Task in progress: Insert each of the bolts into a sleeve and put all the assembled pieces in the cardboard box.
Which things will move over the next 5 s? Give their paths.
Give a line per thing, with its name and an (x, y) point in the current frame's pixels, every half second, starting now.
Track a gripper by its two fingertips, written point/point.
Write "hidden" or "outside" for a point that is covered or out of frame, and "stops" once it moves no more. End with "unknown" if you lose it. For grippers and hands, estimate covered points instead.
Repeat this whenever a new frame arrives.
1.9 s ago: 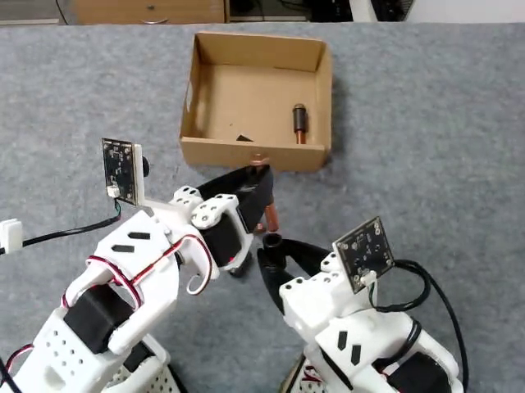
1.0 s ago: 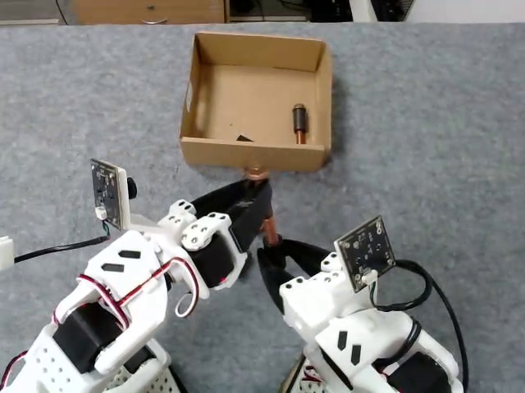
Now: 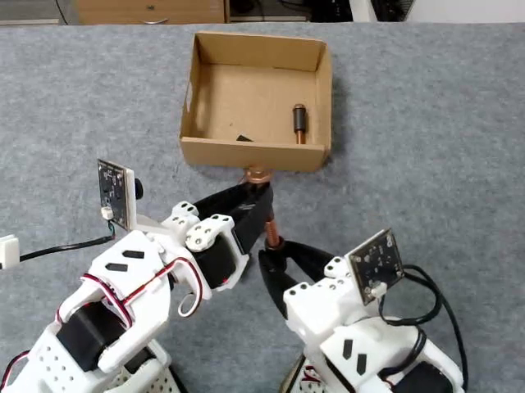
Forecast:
copper bolt: (265, 208) (268, 220) (269, 234) (273, 247) (288, 242) (336, 170) hidden hidden hidden (313, 128) (313, 128)
black sleeve: (275, 253) (275, 252) (274, 253) (276, 255) (288, 241) (337, 167) hidden hidden hidden (313, 121) (313, 122)
copper bolt with black sleeve: (300, 126) (300, 126) (300, 126) (300, 126) (300, 126) (300, 126) (300, 126) (294, 124) (285, 122) (266, 124) (252, 127)
left gripper: (252, 183)/(270, 187) (255, 201)/(272, 205) (256, 217)/(273, 226) (262, 234)/(284, 248) (258, 247)/(285, 263) (201, 235)/(212, 242) (148, 232)/(157, 235) (138, 233)/(147, 235) (139, 234)/(148, 237) (139, 235)/(148, 237) (143, 238)/(152, 241)
right gripper: (262, 254)/(285, 244) (263, 254)/(285, 244) (263, 255)/(284, 244) (265, 256)/(288, 244) (277, 240)/(302, 229) (318, 157)/(348, 157) (294, 41)/(319, 40) (290, 50)/(315, 48) (295, 92)/(321, 90) (302, 97)/(331, 96) (323, 36)/(379, 31)

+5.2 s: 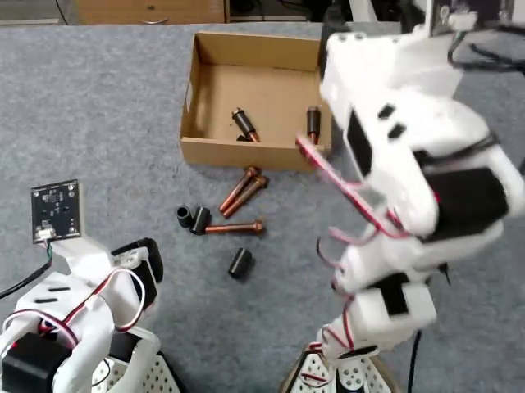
left gripper: (145, 240)/(154, 242) (132, 241)/(141, 243) (119, 241)/(128, 244) (113, 240)/(122, 243) (113, 238)/(122, 240) (111, 233)/(120, 235) (107, 218)/(115, 218) (105, 211)/(113, 211) stops
right gripper: (332, 8)/(402, 0) (300, 90)/(355, 87) (268, 172)/(308, 174) (249, 215)/(280, 220) (238, 232)/(266, 238) (229, 248)/(255, 255) (231, 258)/(255, 265) (231, 261)/(255, 269) (231, 260)/(252, 268) (231, 259)/(250, 266) (234, 252)/(250, 258)

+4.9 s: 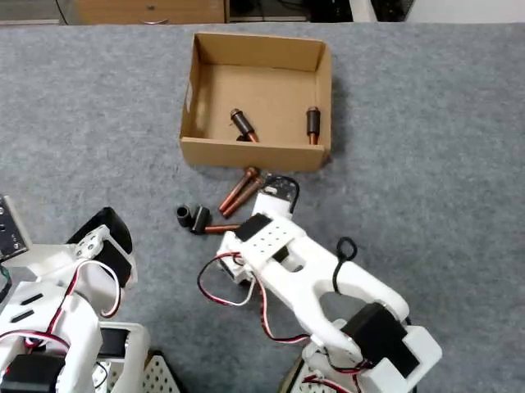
left gripper: (104, 210)/(112, 210) (108, 213)/(116, 214) (120, 214)/(128, 215) (122, 220)/(131, 222) (150, 216)/(154, 225) (177, 213)/(176, 228) (204, 209)/(200, 230) (227, 205)/(226, 227) (238, 208)/(237, 230) (238, 214)/(237, 234) (240, 217)/(239, 235)
right gripper: (232, 259)/(249, 265) (240, 223)/(255, 229) (313, 139)/(330, 149) (455, 84)/(473, 93) outside outside outside outside (504, 174)/(521, 184) (492, 171)/(509, 180) (481, 165)/(499, 173)

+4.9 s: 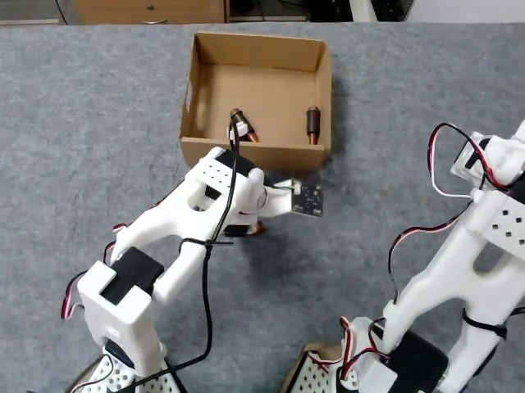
black sleeve: hidden hidden hidden hidden hidden hidden (358, 139) (280, 194) (264, 221) (265, 224) (255, 233)
copper bolt: (235, 228) (235, 228) hidden hidden (199, 129) (164, 142) (105, 165) (117, 180) (183, 158) (230, 167) (241, 183)
left gripper: (239, 216)/(238, 235) (243, 221)/(243, 236) (246, 222)/(246, 233) (255, 183)/(259, 193) (218, 132)/(230, 139) (159, 126)/(174, 128) (92, 148)/(108, 146) (105, 164)/(121, 161) (170, 141)/(187, 140) (218, 149)/(235, 150) (228, 164)/(246, 165)
right gripper: (482, 165)/(500, 173) (477, 165)/(495, 172) (477, 165)/(495, 172) (462, 157)/(481, 163) (457, 154)/(476, 160) (415, 150)/(436, 152) (346, 142)/(369, 140) (268, 196)/(291, 188) (253, 224)/(275, 214) (253, 228)/(276, 218) (243, 237)/(265, 224)

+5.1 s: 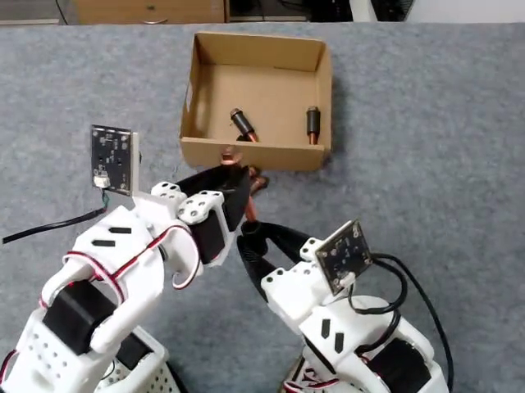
black sleeve: (253, 235) (251, 236) (255, 233) (256, 232) (256, 235) (251, 237) (257, 233) (271, 226) (297, 185) (312, 101) hidden
copper bolt: (241, 186) (240, 190) (239, 191) (236, 197) (239, 208) (244, 221) (255, 225) (270, 223) (297, 184) (311, 104) (307, 93)
left gripper: (229, 166)/(247, 168) (228, 170)/(246, 173) (224, 174)/(243, 174) (221, 186)/(240, 184) (225, 197)/(244, 199) (231, 210)/(251, 215) (230, 212)/(257, 221) (224, 204)/(263, 221) (167, 200)/(194, 208) (130, 220)/(142, 219) (131, 232)/(142, 231)
right gripper: (240, 239)/(262, 226) (240, 240)/(262, 227) (243, 236)/(265, 224) (243, 235)/(266, 223) (244, 239)/(266, 226) (242, 244)/(263, 232) (248, 240)/(269, 228) (261, 229)/(283, 217) (283, 181)/(310, 177) (296, 100)/(324, 99) (296, 86)/(319, 86)

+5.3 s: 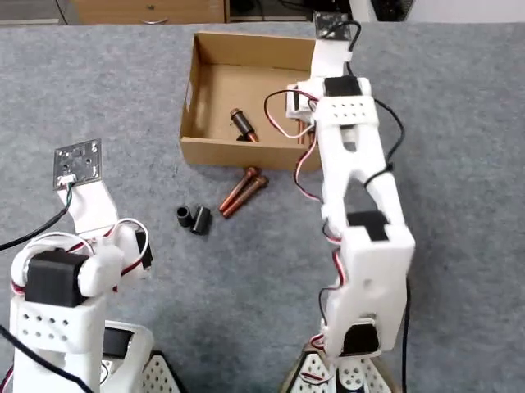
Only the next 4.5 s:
copper bolt: (301, 117) (300, 130) (300, 130) (300, 130) (300, 130) hidden (300, 130) stops
left gripper: (135, 235)/(146, 234) (135, 235)/(146, 234) (135, 235)/(146, 234) (135, 235)/(146, 234) (135, 235)/(146, 234) (136, 238)/(147, 237) (119, 236)/(130, 233) (98, 233)/(108, 229) stops
right gripper: (293, 109)/(311, 109) (291, 124)/(310, 124) (293, 108)/(317, 107) (304, 89)/(330, 88) (293, 80)/(322, 79) (242, 149)/(272, 150) (218, 180)/(245, 186) (183, 205)/(206, 212) (180, 212)/(199, 219) (176, 213)/(194, 220)

